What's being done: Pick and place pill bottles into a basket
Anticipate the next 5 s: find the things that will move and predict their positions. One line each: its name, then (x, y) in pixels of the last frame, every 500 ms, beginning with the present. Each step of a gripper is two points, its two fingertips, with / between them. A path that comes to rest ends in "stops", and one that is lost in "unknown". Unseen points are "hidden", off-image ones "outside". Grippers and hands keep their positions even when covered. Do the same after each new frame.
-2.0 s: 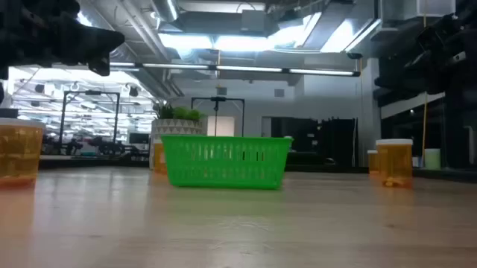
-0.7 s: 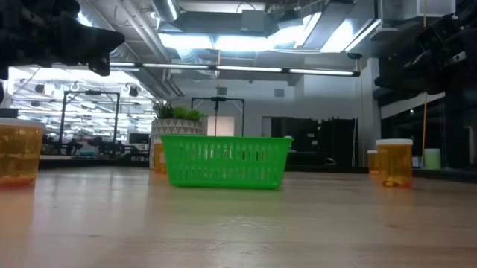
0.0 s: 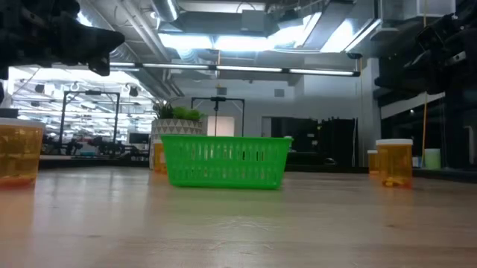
robot's left gripper: (124, 40)/(123, 39) (124, 40)/(123, 40) (124, 40)/(123, 40) (124, 40)/(123, 39) (130, 62)/(130, 62) (131, 64)/(131, 64) (135, 48)/(135, 48) (158, 50)/(158, 50) (168, 56)/(168, 56) (169, 50)/(169, 50) (169, 51)/(169, 51)
robot's right gripper: (378, 82)/(376, 83) (378, 82)/(376, 83) (378, 82)/(376, 83) (377, 78)/(376, 79) (376, 72)/(375, 74) (376, 75)/(376, 76) (374, 57)/(374, 57) (349, 44)/(349, 44) (365, 75)/(365, 75) (383, 99)/(383, 99) (386, 110)/(386, 110)

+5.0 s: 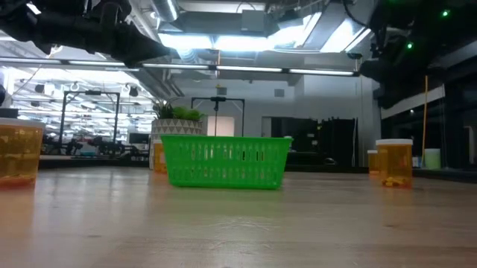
robot's left gripper: (169, 51)/(169, 51) (169, 52)/(169, 52) (169, 52)/(169, 52) (182, 60)/(182, 60) stops
robot's right gripper: (386, 110)/(386, 110) (388, 129)/(399, 126) (382, 129)/(402, 125) (374, 135)/(392, 131) (374, 150)/(394, 147) (371, 148)/(392, 148) (369, 153)/(390, 153) (369, 152)/(390, 153) (366, 155)/(387, 155) stops

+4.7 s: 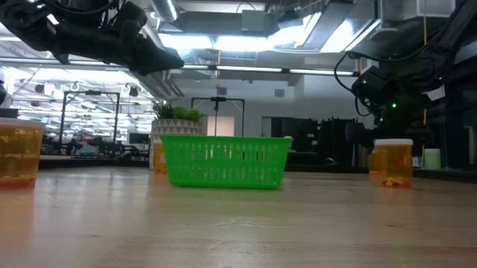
robot's right gripper: (367, 154)/(388, 155) (366, 157)/(387, 158) (367, 157)/(388, 157) (371, 157)/(385, 157) (366, 161)/(379, 161) (367, 161)/(378, 161) (366, 163)/(380, 163) (356, 163)/(377, 164) (338, 143)/(356, 141) (352, 144)/(370, 142) (372, 150)/(392, 145)

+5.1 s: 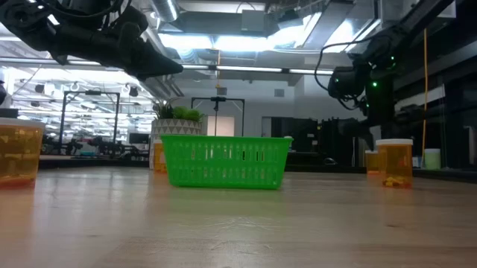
robot's right gripper: (371, 151)/(391, 147) (368, 155)/(388, 153) (365, 157)/(385, 156) (355, 152)/(374, 152) (358, 147)/(378, 146) (361, 148)/(381, 147) (359, 156)/(379, 155) (362, 157)/(381, 155) (359, 156)/(379, 155) (361, 163)/(380, 161) (360, 161)/(379, 159)

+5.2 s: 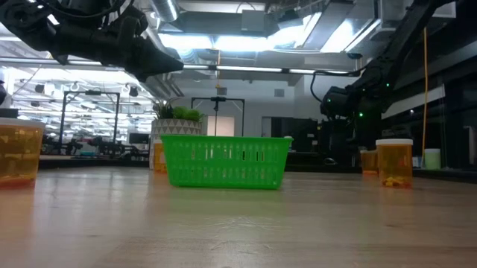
amber pill bottle with white cap: (369, 162) (369, 162) (367, 162) (352, 159) (332, 141) (312, 114) (297, 84) (285, 60) (265, 56) (256, 104) (256, 122)
robot's right gripper: (360, 161)/(379, 159) (361, 161)/(378, 160) (358, 162)/(374, 160) (345, 161)/(361, 159) (324, 136)/(339, 136) (305, 107)/(316, 109) (296, 77)/(302, 84) (285, 49)/(287, 63) (266, 50)/(267, 62) (256, 101)/(259, 105) (256, 121)/(260, 122)

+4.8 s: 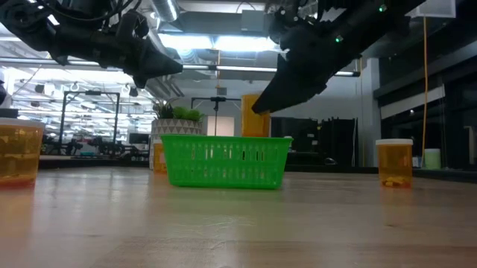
amber pill bottle with white cap: (256, 118) (257, 126) (259, 133) (262, 139) (261, 148) (260, 148) (259, 147) (258, 152) (257, 159) stops
robot's right gripper: (254, 113)/(259, 115) (258, 126)/(262, 127) (257, 128)/(262, 130) (261, 134)/(266, 135) (261, 144)/(265, 144) (259, 142)/(263, 142) (259, 143)/(263, 141) (259, 143)/(263, 141) (260, 144)/(263, 141) (261, 144)/(264, 141) (261, 139)/(263, 135)

